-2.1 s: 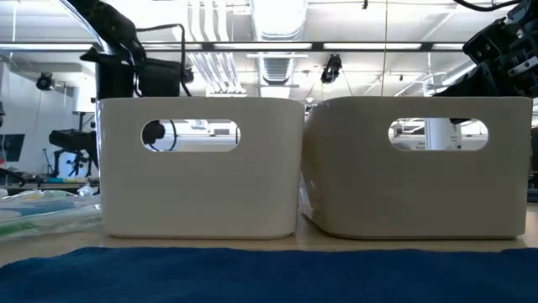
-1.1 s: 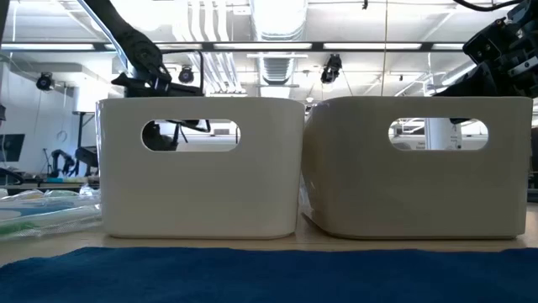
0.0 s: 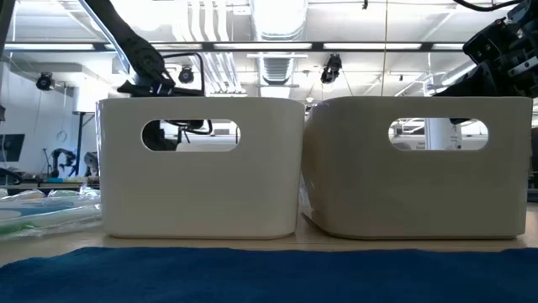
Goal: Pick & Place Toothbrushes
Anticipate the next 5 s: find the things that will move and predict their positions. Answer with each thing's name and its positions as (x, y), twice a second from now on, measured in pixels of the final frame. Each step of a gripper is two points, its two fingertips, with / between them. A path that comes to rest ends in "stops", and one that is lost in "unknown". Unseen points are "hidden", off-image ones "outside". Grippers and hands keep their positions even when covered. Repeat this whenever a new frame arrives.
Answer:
wrapped green toothbrush: hidden hidden hidden (160, 153) (179, 131) (207, 109) (251, 88) (255, 91) hidden hidden hidden
robot's left gripper: (143, 193)/(133, 195) (129, 187)/(127, 187) (143, 156)/(143, 156) (161, 127)/(161, 127) (178, 114)/(178, 114) (209, 104)/(209, 104) (243, 86)/(243, 86) (245, 94)/(245, 94) (246, 125)/(246, 125) (246, 140)/(246, 140) (234, 142)/(234, 142)

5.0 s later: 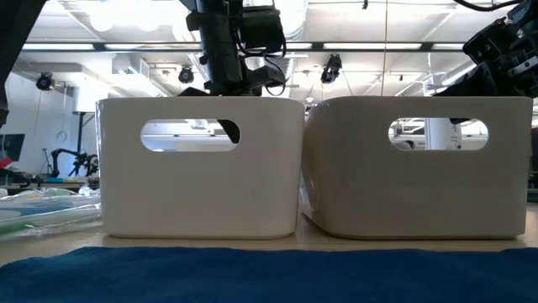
robot's left gripper: (234, 142)/(234, 142) (232, 150)/(232, 150) (235, 161)/(235, 161) (235, 161)/(240, 160) (233, 154)/(240, 151) (206, 120)/(211, 117) (196, 77)/(202, 75) (183, 64)/(190, 65) (155, 101)/(164, 104) (137, 130)/(147, 133) (117, 151)/(128, 154)

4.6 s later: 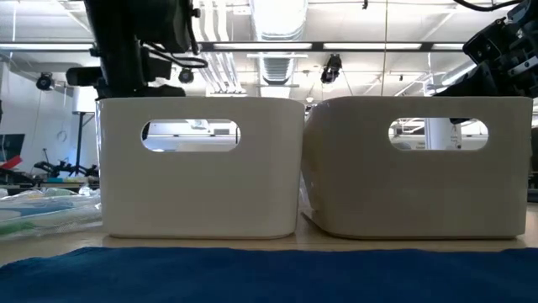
wrapped gray toothbrush: hidden hidden hidden hidden hidden hidden hidden (183, 97) (231, 60) (262, 53) (235, 93)
robot's left gripper: (135, 132)/(144, 135) (122, 159)/(134, 162) (133, 184)/(146, 184) (139, 188)/(151, 187) (128, 202)/(140, 201) (130, 205)/(133, 205) (161, 176)/(164, 175) (204, 90)/(206, 88) (256, 28)/(259, 25) (285, 48)/(288, 45) (247, 92)/(251, 91)

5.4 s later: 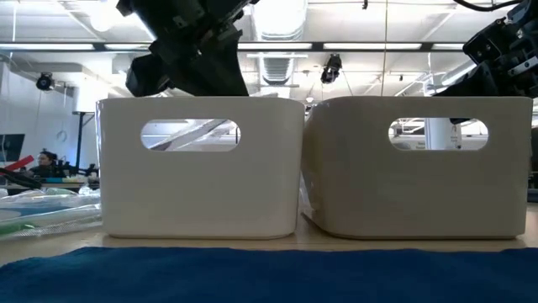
white plastic bin: (200, 167) (200, 167) (196, 167) (184, 167) (184, 167) (184, 167) (184, 167) (187, 167) (209, 167) (219, 167) (219, 167)
beige plastic bin: (416, 167) (416, 167) (416, 167) (416, 167) (416, 167) (416, 167) (416, 167) (416, 167) (427, 167) (434, 167) (434, 167)
robot's left gripper: (241, 113)/(245, 111) (237, 147)/(241, 146) (232, 156)/(236, 155) (226, 174)/(232, 173) (224, 164)/(237, 157) (120, 125)/(128, 123) (116, 154)/(125, 154) (134, 163)/(143, 162) (154, 160)/(164, 158) (105, 154)/(112, 156) (127, 135)/(131, 140)

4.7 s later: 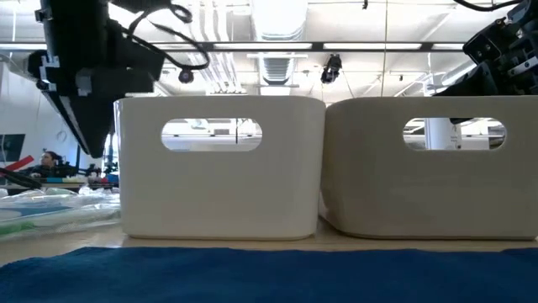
robot's left gripper: (91, 148)/(98, 152) (167, 118)/(169, 121) (204, 45)/(204, 43) (156, 53)/(155, 52) (140, 62)/(139, 62) (124, 95)/(124, 95) stops
robot's right gripper: (428, 102)/(428, 102) (428, 102)/(428, 102) (428, 102)/(428, 102) (428, 102)/(428, 102) (428, 102)/(428, 102) (428, 102)/(428, 102) (424, 88)/(424, 89) (410, 43)/(410, 43) (386, 65)/(386, 65) (411, 79)/(411, 79) (483, 58)/(483, 58)

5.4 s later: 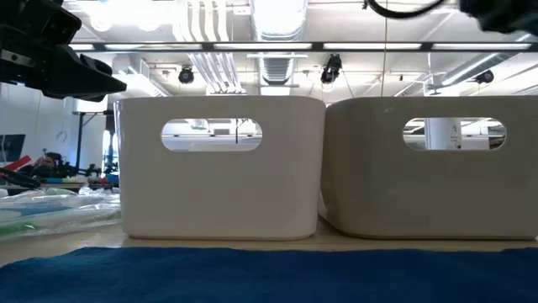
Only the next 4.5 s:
wrapped purple toothbrush: hidden hidden hidden hidden hidden hidden hidden hidden (450, 108) (402, 83)
robot's right gripper: outside outside outside outside outside outside outside outside (427, 99)/(428, 99) (378, 84)/(378, 84)

